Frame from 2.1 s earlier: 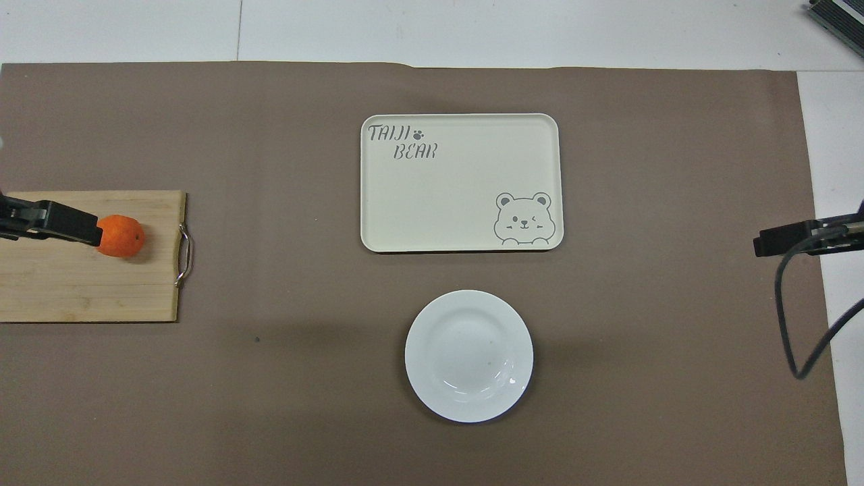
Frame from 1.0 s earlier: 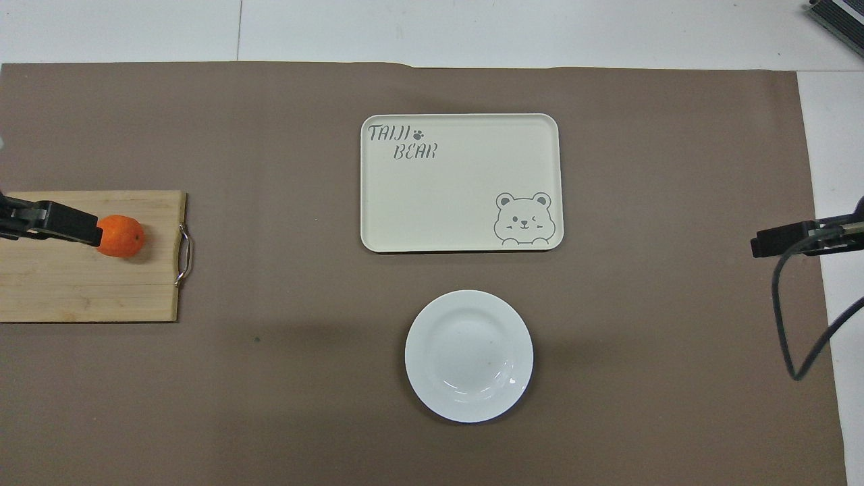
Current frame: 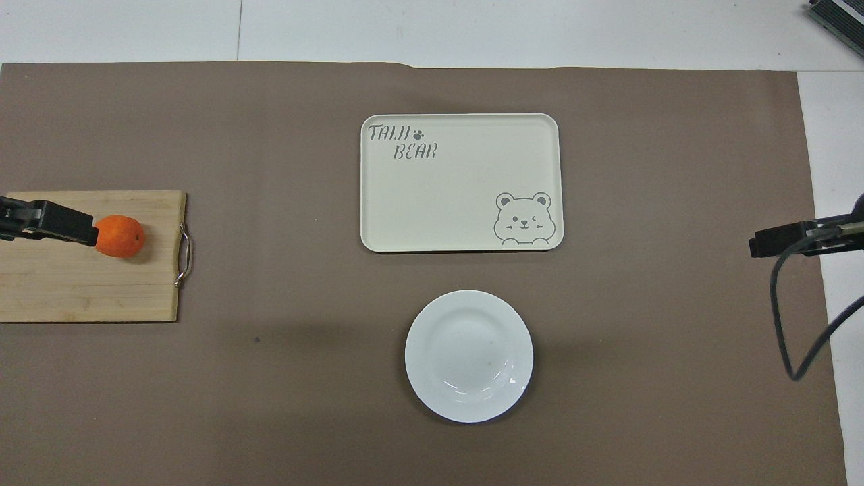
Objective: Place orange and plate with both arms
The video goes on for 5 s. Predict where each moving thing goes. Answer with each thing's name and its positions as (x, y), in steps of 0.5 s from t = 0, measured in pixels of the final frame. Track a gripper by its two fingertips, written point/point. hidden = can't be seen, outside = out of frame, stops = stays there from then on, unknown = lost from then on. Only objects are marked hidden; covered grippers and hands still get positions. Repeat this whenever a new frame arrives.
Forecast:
orange: (117, 236) (117, 236) (117, 236) (117, 236) (117, 236) (117, 236) (117, 236) (117, 236) (107, 218) (97, 200) (121, 192)
robot's left gripper: (89, 233)/(12, 228) (96, 235)/(22, 231) (96, 231)/(29, 229) (93, 226)/(32, 222) (104, 213)/(48, 211) (119, 214)/(67, 214) (135, 228)/(87, 231) (143, 235)/(104, 238) (136, 218)/(97, 221) (129, 200)/(87, 202) (154, 192)/(109, 196)

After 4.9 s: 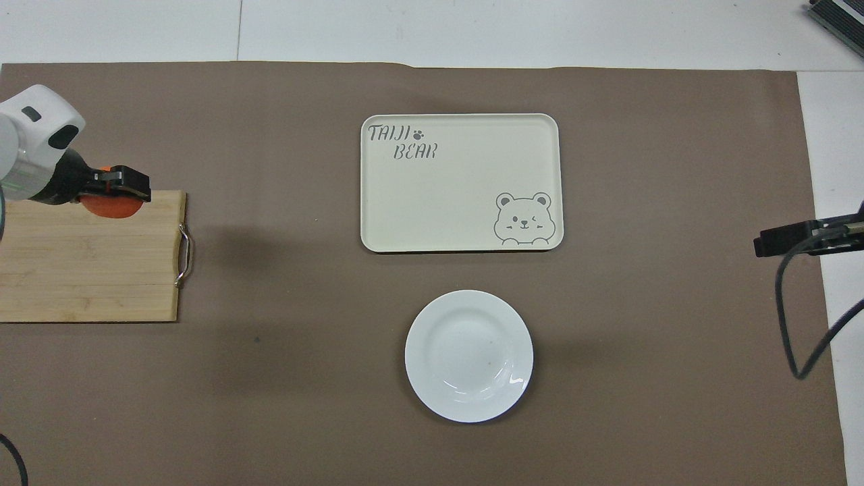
orange: (112, 192) (182, 195) (288, 220) (373, 259) hidden hidden hidden (463, 339) stops
robot's left gripper: (147, 192)/(102, 196) (222, 194)/(178, 201) (318, 214)/(274, 225) (403, 256)/(359, 264) (450, 291)/(409, 296) (478, 325)/(438, 329) (485, 333)/(436, 338) (431, 263)/(377, 272) (336, 215)/(282, 219) (238, 198)/(181, 198) (157, 203)/(91, 199)
robot's right gripper: (836, 241)/(762, 247) (835, 242)/(761, 247) (822, 238)/(750, 247) (800, 238)/(732, 247) (749, 243)/(691, 252) (692, 265)/(649, 273) (655, 291)/(624, 298) (618, 309)/(592, 312) (579, 333)/(555, 334) (539, 344)/(515, 342) (533, 352)/(509, 351)

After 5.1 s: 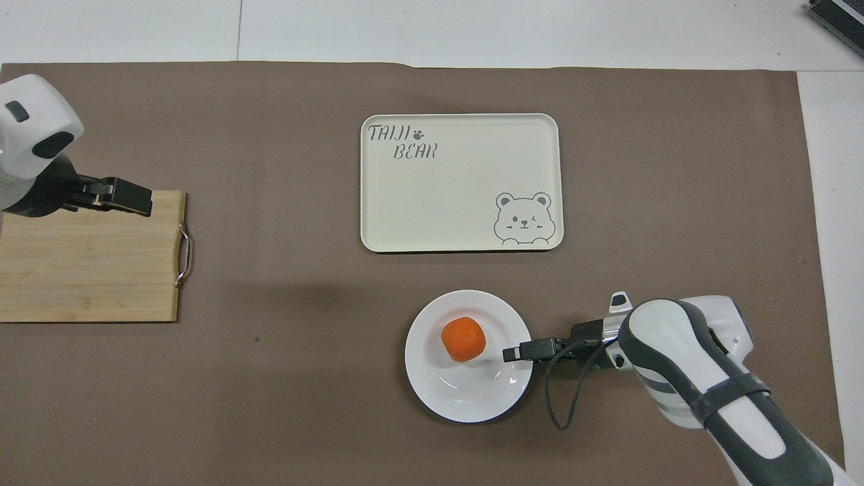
orange: (463, 339) (463, 339) (457, 338) (453, 332) (457, 310) (467, 267) (473, 205) (465, 165) (455, 157) (451, 162) (452, 165)
white round plate: (468, 355) (468, 355) (463, 354) (459, 350) (463, 328) (473, 286) (476, 223) (468, 184) (458, 176) stops
robot's left gripper: (145, 205)/(76, 200) (120, 214)/(46, 210) stops
robot's right gripper: (529, 356)/(505, 355) (516, 358)/(492, 356) (502, 358)/(496, 358) (500, 355)/(498, 355) (504, 341)/(503, 341) (512, 292)/(511, 292) (517, 235)/(516, 234) (508, 197)/(507, 196) (496, 191)/(495, 190) stops

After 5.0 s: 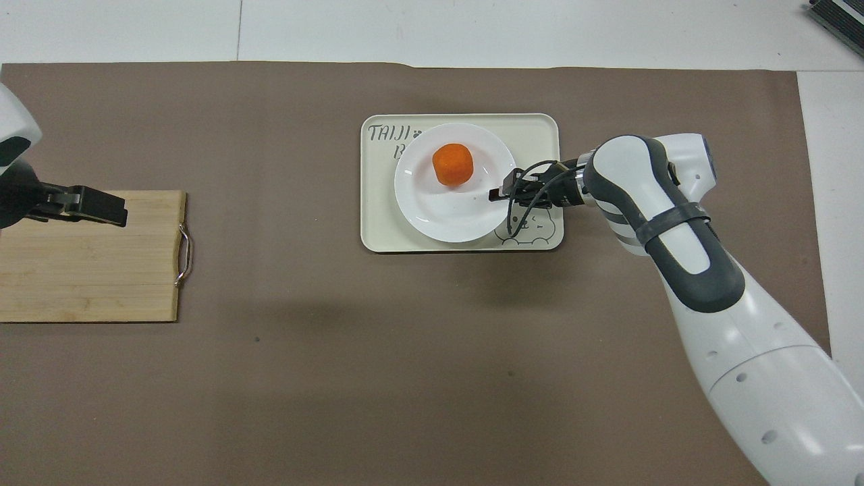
robot's right gripper: (493, 197)/(492, 196) (514, 200)/(494, 192) (580, 180)/(543, 173) (641, 185)/(596, 165) (704, 203)/(650, 187) (787, 226)/(722, 218) (833, 242)/(757, 237) (833, 235)/(757, 238) (836, 229)/(759, 235) stops

